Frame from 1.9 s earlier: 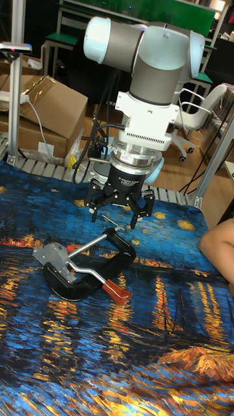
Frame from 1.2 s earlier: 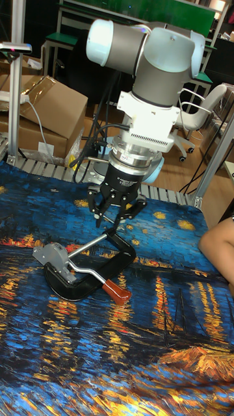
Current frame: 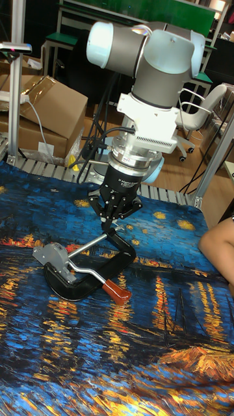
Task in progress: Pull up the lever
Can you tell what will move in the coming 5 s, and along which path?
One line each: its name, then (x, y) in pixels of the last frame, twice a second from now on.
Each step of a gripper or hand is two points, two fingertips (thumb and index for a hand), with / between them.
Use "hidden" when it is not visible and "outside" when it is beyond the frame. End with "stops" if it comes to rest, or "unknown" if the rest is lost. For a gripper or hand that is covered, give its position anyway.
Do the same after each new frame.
black robot gripper: (103, 231)/(106, 231) (104, 232)/(107, 232) (105, 233)/(108, 233) (106, 234)/(109, 234) (108, 234)/(110, 234) (110, 236)/(113, 235) (110, 236)/(113, 236) (109, 234)/(113, 233) (111, 238)/(120, 235) (119, 257)/(135, 248) (125, 277)/(139, 266)

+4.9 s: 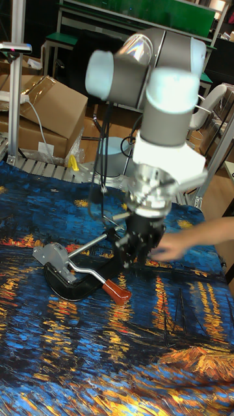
metal lever with red handle: (81, 272) (81, 272) (82, 272) (82, 272) (82, 272) (82, 272) (82, 272) (82, 271) (82, 270) (81, 268) (81, 263)
black robot gripper: (125, 275)/(140, 264) (126, 288)/(136, 275) (122, 293)/(130, 280) (119, 299)/(128, 285) (116, 306)/(125, 290) (115, 309)/(124, 293) (114, 311)/(123, 295) (115, 310)/(122, 295) (115, 308)/(122, 294) (115, 302)/(121, 288) (114, 290)/(119, 277)
human hand: (152, 258)/(144, 251) (145, 261)/(130, 253) (148, 265)/(130, 256) (151, 267)/(131, 258) (153, 269)/(133, 261) (146, 271)/(126, 263) (136, 273)/(117, 265) (134, 273)/(116, 266) (134, 273)/(116, 267) (133, 272)/(116, 267) (131, 271)/(115, 267)

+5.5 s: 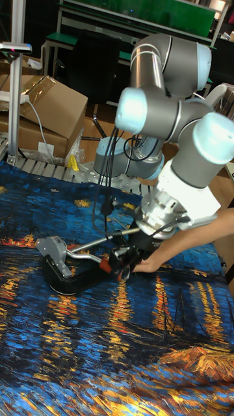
metal lever with red handle: (81, 257) (80, 252) (79, 250) (79, 248) (80, 249) (81, 249) (81, 249) (81, 249) (81, 249) (81, 249) (80, 247)
black robot gripper: (113, 279)/(117, 266) (110, 262)/(114, 252) (109, 252)/(112, 244) (108, 242)/(110, 236) (109, 243)/(111, 237) (111, 246)/(112, 239) (117, 253)/(117, 247) (121, 259)/(121, 253) (130, 269)/(130, 264) (123, 264)/(123, 259) (118, 256)/(118, 252)

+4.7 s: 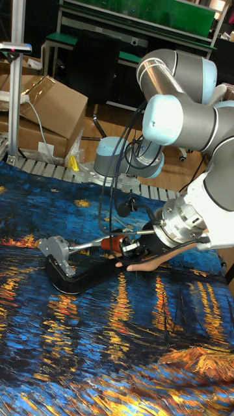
metal lever with red handle: (81, 249) (80, 246) (78, 243) (74, 240) (71, 237) (69, 234) (67, 233) (66, 232) (66, 231) (65, 228) (65, 226)
black robot gripper: (120, 262)/(120, 257) (117, 253)/(117, 248) (113, 243)/(113, 239) (106, 236)/(106, 231) (98, 228)/(98, 224) (92, 222)/(92, 218) (88, 222)/(88, 218) (84, 222)/(84, 218) (82, 223)/(82, 219) (80, 223)/(80, 219) (79, 222)/(79, 218)

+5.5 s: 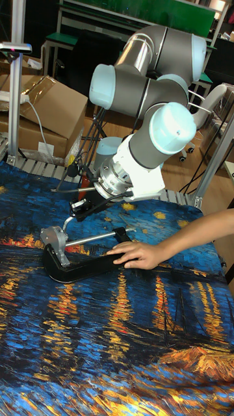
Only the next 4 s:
black robot gripper: (78, 220)/(78, 217) (99, 229)/(101, 227) (122, 246)/(125, 245) (141, 264)/(145, 265) (142, 263)/(146, 265) (143, 263)/(147, 264) (145, 264)/(149, 266) (147, 266)/(151, 267) (148, 267)/(152, 268)
human hand: (124, 266)/(113, 262) (125, 267)/(114, 263) (126, 268)/(115, 264) (127, 269)/(117, 265) (128, 268)/(118, 265) (128, 268)/(118, 265) (131, 271)/(119, 264) (135, 273)/(121, 263) (137, 275)/(122, 262)

